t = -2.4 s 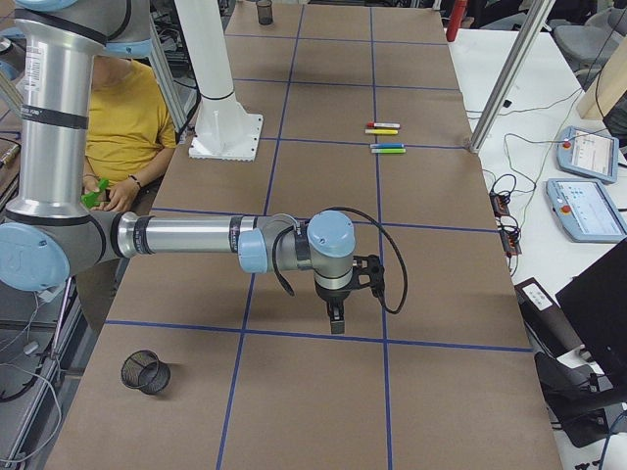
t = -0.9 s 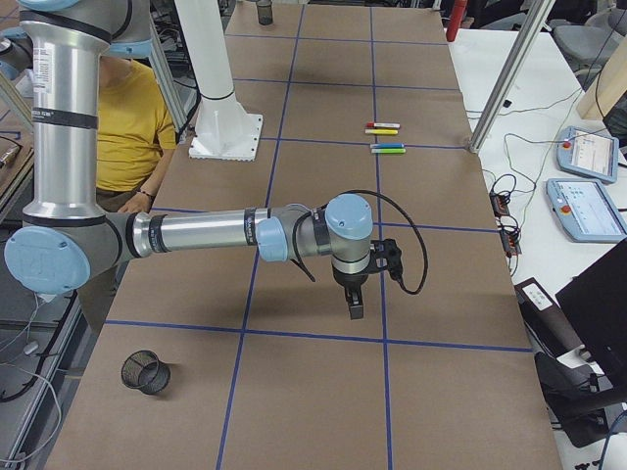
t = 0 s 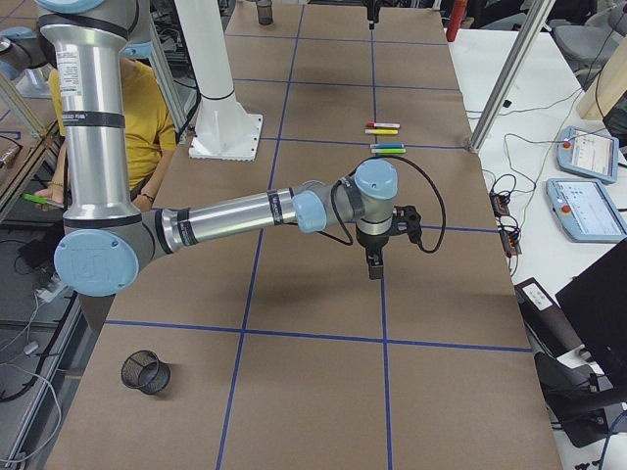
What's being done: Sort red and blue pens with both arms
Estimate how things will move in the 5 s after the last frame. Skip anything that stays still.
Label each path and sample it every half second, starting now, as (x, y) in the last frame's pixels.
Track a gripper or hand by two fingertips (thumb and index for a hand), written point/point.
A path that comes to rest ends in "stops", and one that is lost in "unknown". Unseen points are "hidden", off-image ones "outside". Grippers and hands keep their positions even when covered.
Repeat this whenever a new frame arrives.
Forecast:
hand on the left: (36, 194)/(41, 206) (37, 196)/(41, 208) (37, 198)/(41, 211) (38, 200)/(41, 213) (35, 200)/(36, 213) (32, 199)/(30, 213) stops
robot's left gripper: (372, 24)/(369, 30) (366, 61)/(363, 68) (366, 92)/(365, 101) (368, 105)/(368, 117) (364, 116)/(364, 124) (363, 117)/(363, 125) (365, 118)/(365, 125) (367, 119)/(366, 126) (368, 121)/(367, 128) stops

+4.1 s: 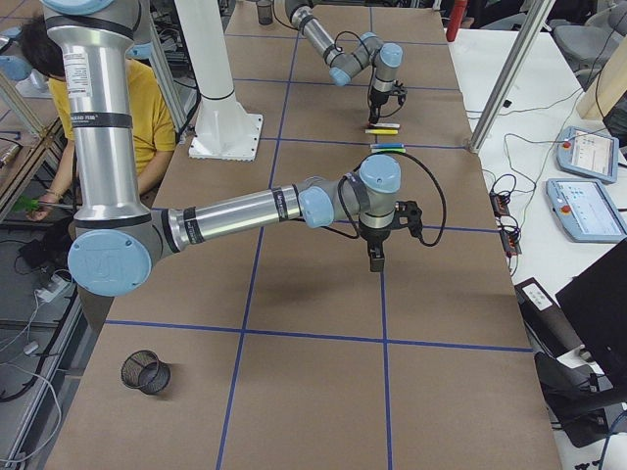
white pen with red cap: (383, 125) (383, 125) (383, 125) (383, 125) (383, 125) (382, 111) (380, 91) (379, 80) hidden hidden hidden
reacher stick with green handle: (84, 210) (84, 210) (84, 210) (84, 210) (83, 210) (84, 215) (85, 221) (87, 228) (88, 236) (89, 244) (89, 249)
hand on the left: (35, 203)/(30, 215) (35, 203)/(29, 215) (34, 203)/(29, 215) (35, 203)/(30, 216) (36, 204)/(33, 217) (39, 209)/(39, 220) (42, 216)/(48, 224) (44, 219)/(52, 226) outside outside outside
robot's left gripper: (368, 121)/(368, 128) (368, 124)/(368, 127) (367, 124)/(367, 127) (367, 124)/(367, 127) (368, 124)/(368, 126) (370, 120)/(370, 123) (370, 99)/(370, 101) (358, 57)/(356, 59) (346, 18)/(344, 20) outside outside

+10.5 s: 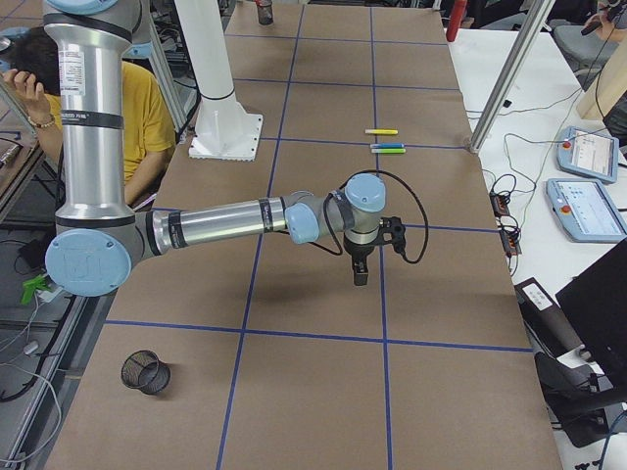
reacher stick with green handle: (88, 257) (88, 257) (86, 255) (81, 250) (75, 236) (96, 230) (111, 224) (116, 221) (121, 217) (121, 215) (115, 214)
hand on the left: (40, 84)/(14, 70) (40, 85)/(15, 71) (40, 95)/(17, 84) (38, 126)/(22, 124) (59, 183)/(52, 192) (85, 200)/(82, 210) (104, 209)/(104, 221) (112, 205)/(111, 217) (120, 200)/(119, 213) (119, 197)/(117, 209) (107, 196)/(106, 207)
robot's right gripper: (354, 253)/(358, 282) (354, 253)/(358, 282) (355, 253)/(359, 281) (356, 252)/(360, 280) (360, 244)/(364, 273) (375, 199)/(376, 225) (376, 148)/(373, 170) (369, 124)/(365, 144) (376, 117)/(372, 133) (376, 122)/(376, 136) (378, 134)/(378, 143)

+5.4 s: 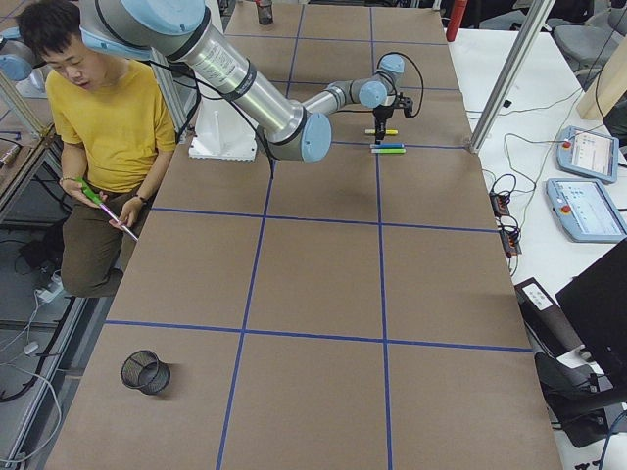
blue pen: (387, 146) (387, 146) (387, 146) (387, 146) (388, 143) (390, 135) (389, 120) (387, 110) (382, 120) (378, 129) (367, 165)
reacher stick with green handle: (111, 213) (116, 214) (106, 232) (56, 290) (28, 306) (18, 297) (19, 296) (20, 296) (21, 296) (22, 297) (49, 306)
hand on the left: (98, 195)/(98, 206) (104, 191)/(103, 203) (103, 194)/(101, 206) (88, 213)/(83, 225) (75, 226)/(67, 235) (67, 233)/(53, 239) (67, 231)/(54, 238) (67, 230)/(55, 238) (69, 229)/(58, 237) (70, 227)/(61, 237) outside
robot's right gripper: (377, 137)/(377, 145) (373, 141)/(373, 147) (371, 144)/(371, 149) (370, 145)/(370, 150) (370, 146)/(371, 149) (373, 135)/(373, 138) (371, 115)/(372, 118) (366, 114)/(367, 117) (363, 123)/(364, 127) (355, 137)/(356, 141) (347, 164)/(348, 168)

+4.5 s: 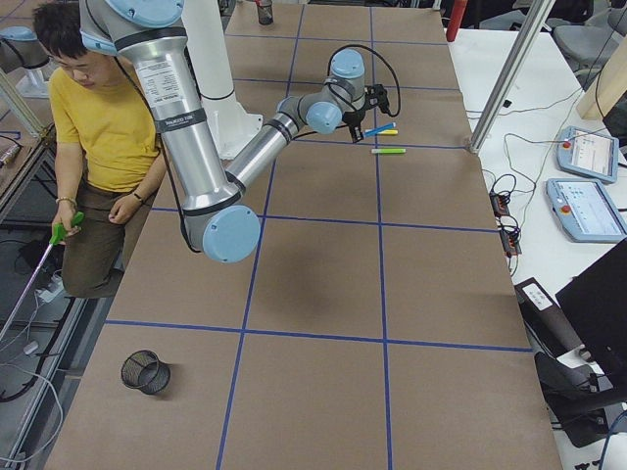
blue pen: (377, 130) (366, 168) (340, 208) (279, 254) (217, 300) (158, 340) (112, 350) (117, 356) (123, 361) (127, 365) (131, 366)
reacher stick with green handle: (23, 297) (51, 306) (74, 310) (82, 299) (90, 288) (96, 278) (99, 274) (100, 278) (100, 282) (102, 285) (103, 287)
robot's right gripper: (354, 138)/(356, 142) (346, 167)/(347, 172) (323, 229)/(326, 233) (268, 292)/(272, 296) (203, 332)/(208, 335) (127, 363)/(133, 367) (72, 363)/(76, 369) (78, 365)/(80, 372) (84, 372)/(87, 379) (90, 371)/(92, 378) (91, 378)/(93, 385)

